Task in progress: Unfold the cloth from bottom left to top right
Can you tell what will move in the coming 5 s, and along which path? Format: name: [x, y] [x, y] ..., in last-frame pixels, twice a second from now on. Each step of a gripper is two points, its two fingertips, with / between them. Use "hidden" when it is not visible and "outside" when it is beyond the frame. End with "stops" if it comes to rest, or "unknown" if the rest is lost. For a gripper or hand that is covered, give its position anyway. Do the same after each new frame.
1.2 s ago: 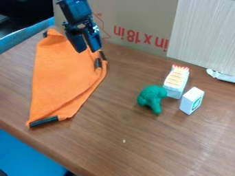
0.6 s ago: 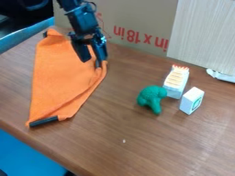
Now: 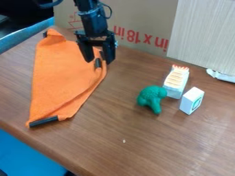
orange cloth with black tape: [63, 77] [63, 77] [63, 77] [63, 77] [63, 77] [62, 77] [62, 78] [60, 77] [57, 76] [56, 78] [55, 75]
black robot gripper: [90, 61]/[110, 63] [87, 59]/[109, 62] [84, 58]/[106, 62] [83, 60]/[104, 64] [82, 64]/[103, 68] [88, 66]/[100, 69] [93, 69]/[96, 70] [88, 64]/[92, 65] [82, 54]/[85, 55] [52, 43]/[55, 43] [28, 39]/[31, 37]

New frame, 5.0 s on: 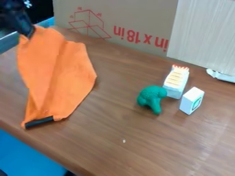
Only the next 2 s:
orange cloth with black tape: [55, 75] [43, 72] [40, 75] [38, 77] [37, 77]

